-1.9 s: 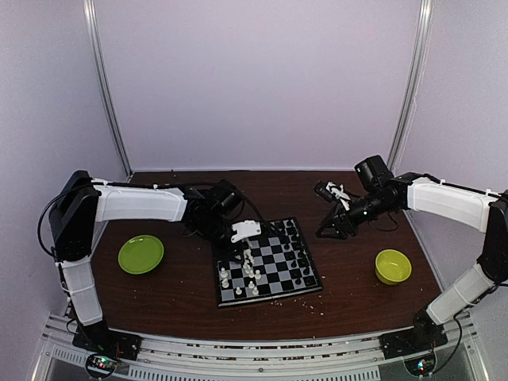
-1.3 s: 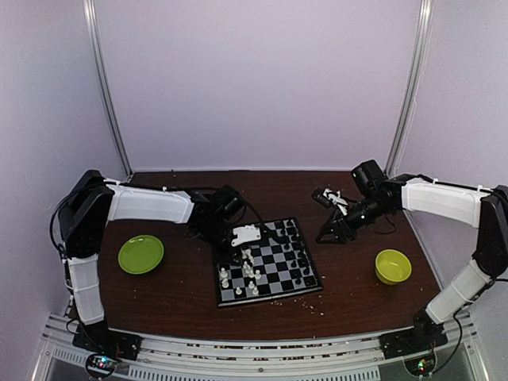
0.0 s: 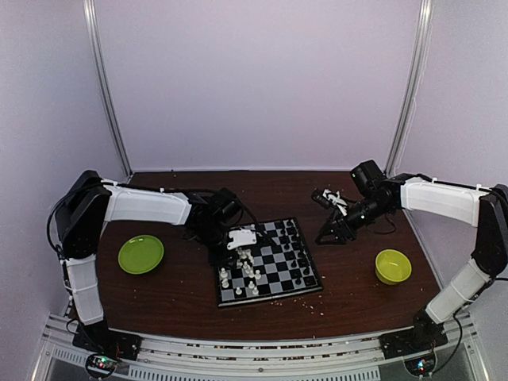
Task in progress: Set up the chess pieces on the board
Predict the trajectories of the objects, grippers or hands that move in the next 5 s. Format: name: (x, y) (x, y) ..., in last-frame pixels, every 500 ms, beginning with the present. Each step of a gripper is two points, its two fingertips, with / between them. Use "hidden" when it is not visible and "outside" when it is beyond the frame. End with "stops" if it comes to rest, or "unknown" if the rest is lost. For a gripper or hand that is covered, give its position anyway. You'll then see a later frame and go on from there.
white chess piece: (237, 263) (237, 263) (244, 240) (255, 205) (266, 196) (267, 198) (265, 213) (259, 258) (269, 267) (274, 271) (275, 271)
left gripper: (233, 267)/(237, 260) (233, 267)/(236, 261) (240, 244)/(242, 239) (252, 211)/(253, 206) (265, 203)/(265, 198) (267, 203)/(268, 198) (252, 208)/(253, 201) (210, 214)/(213, 208) (206, 217)/(210, 211) (211, 223)/(214, 217) (231, 238)/(238, 233)
right gripper: (315, 240)/(318, 244) (315, 240)/(318, 244) (312, 213)/(315, 217) (303, 177)/(305, 182) (271, 193)/(273, 199) (266, 194)/(268, 198) (262, 210)/(264, 212) (257, 255)/(261, 256) (266, 265)/(271, 266) (270, 270)/(277, 271) (304, 231)/(308, 235)

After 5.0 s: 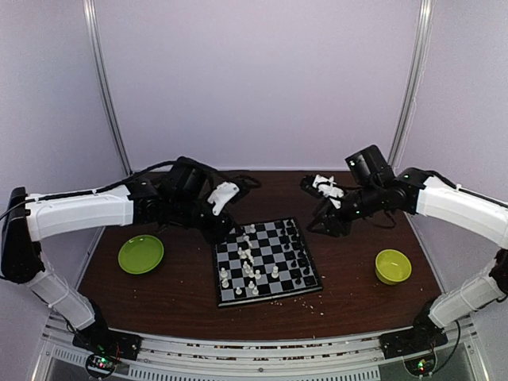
white chess piece: (275, 271) (275, 271) (275, 271) (275, 270) (275, 269) (260, 257) (239, 253) (224, 257) (223, 262) stops
left gripper: (233, 240)/(240, 234) (261, 270)/(270, 265) (268, 272)/(277, 269) (272, 271)/(278, 269) (272, 271)/(278, 268) (257, 259)/(263, 257) (236, 255)/(242, 252) (221, 258)/(226, 255) (219, 263)/(226, 260) (223, 250)/(231, 247) (230, 234)/(238, 230)
right gripper: (306, 228)/(310, 232) (330, 218)/(333, 222) (329, 220)/(332, 224) (328, 221)/(331, 225) (328, 222)/(331, 226) (328, 222)/(331, 226) (327, 224)/(331, 228) (327, 227)/(330, 231) stops

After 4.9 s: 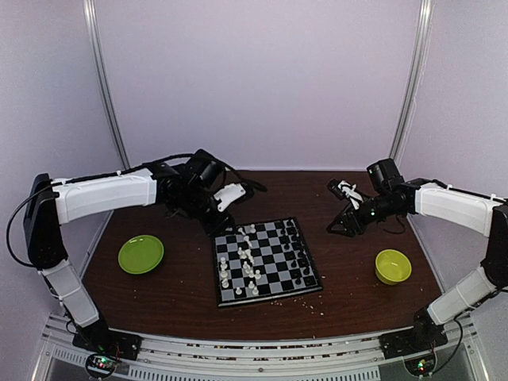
white chess rook: (252, 229) (252, 229) (252, 229) (253, 229) (253, 229) (251, 229) (231, 229) (218, 288) (226, 292) stops
left gripper: (228, 234)/(236, 230) (243, 230)/(252, 226) (249, 229)/(257, 227) (249, 231)/(256, 228) (250, 230)/(256, 228) (248, 230)/(254, 227) (229, 230)/(234, 227) (216, 290)/(220, 287) (223, 294)/(228, 290) stops

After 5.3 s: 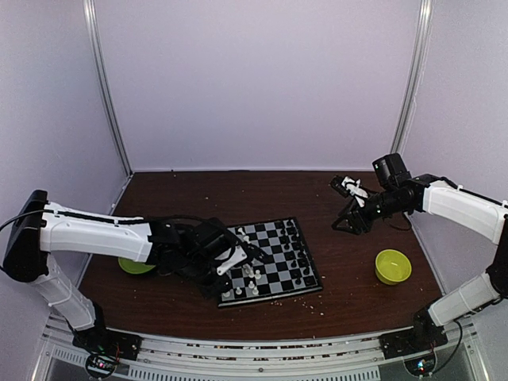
white chess bishop: (248, 241) (248, 241) (248, 241) (248, 241) (248, 241) (248, 241) (248, 241) (246, 242) (249, 234) (257, 220) (264, 210)
left gripper: (221, 294)/(230, 290) (232, 253)/(241, 248) (239, 237)/(248, 233) (240, 237)/(249, 234) (241, 239)/(251, 237) (241, 244)/(251, 243) (242, 244)/(250, 243) (242, 244)/(249, 242) (245, 237)/(251, 235) (253, 224)/(256, 220) (261, 215)/(263, 210)
right gripper: (331, 225)/(334, 229) (331, 227)/(334, 231) (330, 230)/(334, 234) (330, 233)/(333, 237) (329, 234)/(333, 238) (329, 235)/(333, 238) (329, 236)/(333, 240) (329, 236)/(333, 240) (327, 230)/(331, 234) (318, 204)/(320, 208) (279, 206)/(281, 210)

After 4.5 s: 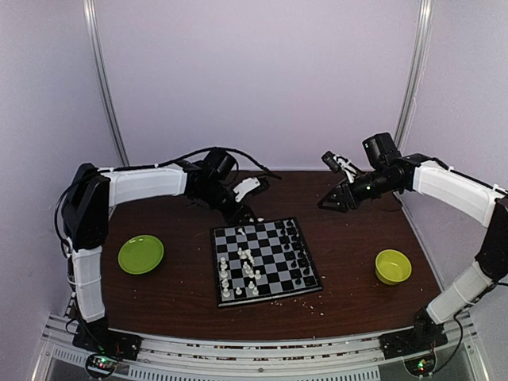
white chess bishop: (257, 220) (264, 210) (270, 212) (268, 212) (267, 214) (267, 220) (265, 236) (267, 253) (271, 257) stops
left gripper: (253, 224)/(256, 220) (261, 215)/(263, 210) (266, 217)/(267, 212) (267, 217)/(268, 212) (265, 219)/(266, 212) (258, 223)/(261, 216) (242, 226)/(246, 219) (227, 229)/(232, 222) (231, 234)/(237, 227) (249, 247)/(257, 241) (261, 255)/(270, 250)
right gripper: (317, 204)/(320, 208) (279, 206)/(281, 210) (268, 206)/(272, 210) (265, 207)/(269, 211) (265, 210)/(268, 213) (266, 215)/(269, 218) (264, 231)/(268, 233) (264, 249)/(269, 251) (276, 249)/(283, 251) (312, 233)/(316, 236) (331, 218)/(333, 222)

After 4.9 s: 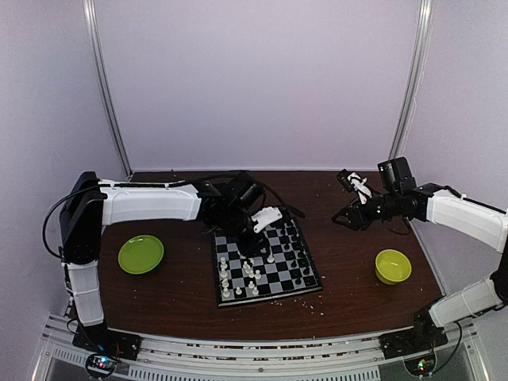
white chess bishop: (271, 257) (271, 257) (271, 256) (268, 251) (238, 239) (227, 239) (224, 242) stops
left gripper: (260, 255)/(270, 249) (264, 256)/(272, 252) (268, 257)/(274, 254) (265, 252)/(271, 249) (236, 241)/(241, 238) (225, 241)/(231, 237) (221, 244)/(228, 240) (220, 242)/(228, 238) (228, 228)/(237, 225) (234, 227)/(244, 224) (238, 229)/(247, 226)

